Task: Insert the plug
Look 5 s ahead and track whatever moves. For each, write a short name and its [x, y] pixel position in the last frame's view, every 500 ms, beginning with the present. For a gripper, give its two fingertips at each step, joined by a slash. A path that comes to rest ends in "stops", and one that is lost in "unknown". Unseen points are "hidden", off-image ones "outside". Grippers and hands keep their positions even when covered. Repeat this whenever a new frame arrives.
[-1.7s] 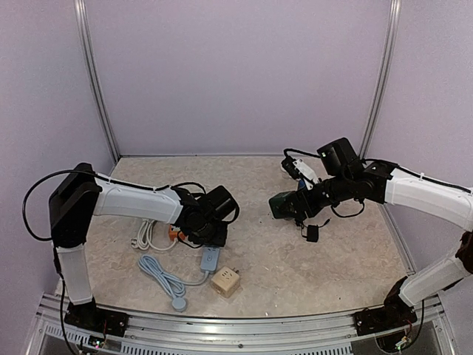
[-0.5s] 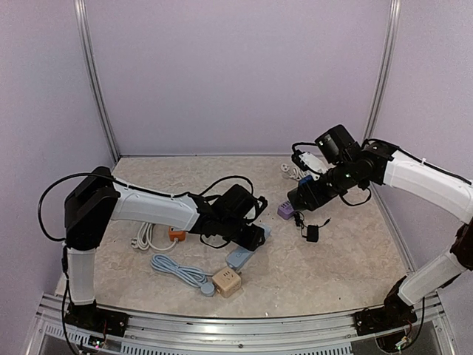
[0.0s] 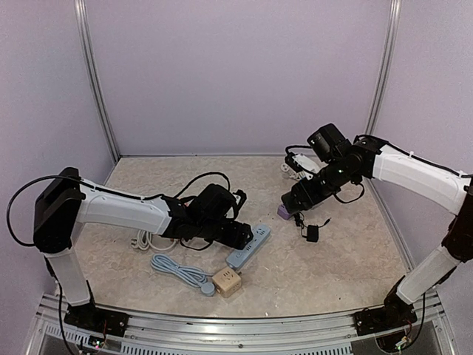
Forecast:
dark green cube adapter: [293, 202] [285, 210] [278, 214] [275, 215] [275, 214] [273, 213] [270, 215] [272, 221] [274, 222] [280, 224] [279, 218]
light blue power strip: [248, 247] [248, 247] [249, 247] [249, 246] [249, 246] [249, 246] [250, 246] [253, 245] [256, 244] [253, 242] [238, 237]
robot's left gripper: [231, 231]/[252, 238] [234, 245]/[255, 254] [233, 247]/[253, 256] [229, 251]/[248, 259] [224, 253]/[245, 261] [224, 253]/[245, 262] [225, 253]/[245, 262] [235, 256]/[247, 264] [237, 255]/[247, 263] [235, 247]/[247, 259] [225, 241]/[240, 248]
robot's right gripper: [291, 204]/[305, 197] [283, 213]/[296, 206] [276, 218]/[288, 211] [271, 218]/[284, 210] [272, 217]/[285, 209] [272, 217]/[285, 209] [266, 221]/[278, 212] [270, 225]/[282, 215] [273, 224]/[286, 215] [277, 226]/[290, 218] [276, 221]/[289, 214]

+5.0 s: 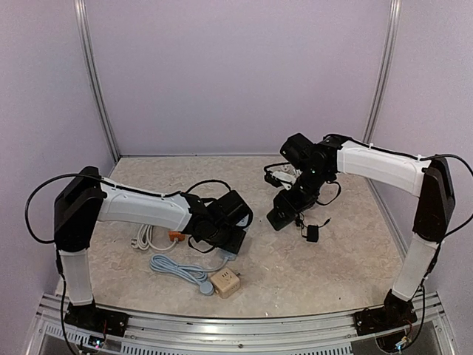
dark green cube adapter: [279, 217] [285, 212] [292, 209] [299, 206] [305, 204] [304, 204] [303, 204] [301, 205] [300, 204] [304, 198] [315, 187]
light blue power strip: [236, 237] [236, 237] [235, 238] [235, 239] [234, 240] [233, 239] [232, 237] [231, 236] [237, 227] [226, 210] [248, 214]
beige cube adapter: [225, 283] [225, 283] [225, 283] [225, 283] [225, 283] [228, 281] [231, 279] [233, 277] [238, 275] [239, 274] [253, 280]
robot's left gripper: [225, 239]/[240, 245] [204, 214]/[233, 222] [222, 199]/[225, 231] [222, 228]/[211, 258] [195, 234]/[191, 268] [175, 263]/[173, 292] [176, 271]/[176, 273] [177, 270]/[177, 271] [186, 254]/[187, 256] [225, 230]/[227, 231] [266, 251]/[268, 250]
robot's right gripper: [276, 220]/[289, 213] [283, 214]/[296, 207] [298, 205]/[312, 198] [306, 203]/[319, 196] [304, 207]/[317, 199] [302, 206]/[315, 199] [301, 206]/[314, 199] [299, 208]/[313, 201] [298, 206]/[312, 199] [301, 201]/[315, 194] [313, 188]/[329, 182]

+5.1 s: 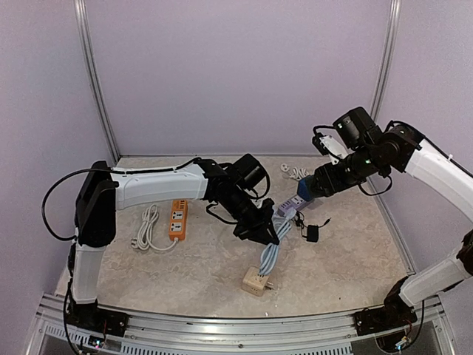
dark green cube adapter: [317, 186] [319, 183] [319, 183] [319, 183] [317, 183] [317, 184] [318, 186] [312, 190] [302, 196] [295, 197] [281, 193]
light blue power strip: [251, 215] [250, 214] [250, 214] [250, 214] [250, 214] [250, 214] [250, 214] [252, 215] [256, 225] stops
robot's left gripper: [275, 245]/[277, 244] [288, 239]/[289, 238] [286, 250]/[307, 230] [237, 155]/[261, 154] [217, 189]/[227, 210] [220, 205]/[223, 226] [228, 207]/[229, 223] [231, 215]/[232, 223] [234, 233]/[239, 242] [218, 223]/[237, 244] [187, 177]/[214, 187]
robot's right gripper: [313, 187]/[330, 182] [316, 185]/[333, 179] [316, 185]/[333, 180] [316, 184]/[332, 179] [314, 184]/[330, 179] [314, 186]/[331, 181] [314, 188]/[331, 183] [311, 191]/[327, 186] [298, 199]/[314, 194] [296, 199]/[311, 194] [277, 196]/[282, 195]

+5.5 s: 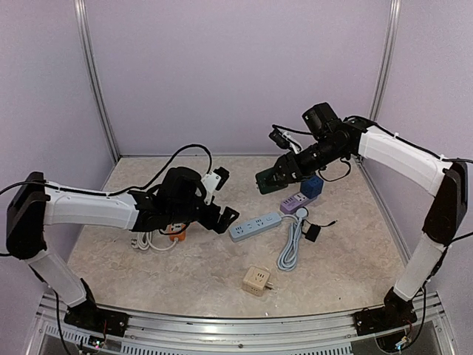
dark green cube adapter: [269, 180] [276, 192] [277, 194] [277, 201] [274, 210] [274, 213] [272, 215] [271, 217] [270, 221] stops
robot's left gripper: [214, 199]/[237, 215] [228, 222]/[248, 238] [232, 234]/[244, 244] [236, 236]/[247, 244] [240, 238]/[249, 245] stops
robot's right gripper: [268, 182]/[278, 180] [275, 191]/[287, 189] [274, 193]/[287, 191] [272, 207]/[285, 204] [269, 212]/[283, 207] [271, 214]/[285, 209] [267, 217]/[280, 210] [267, 218]/[280, 211] [265, 223]/[277, 216] stops

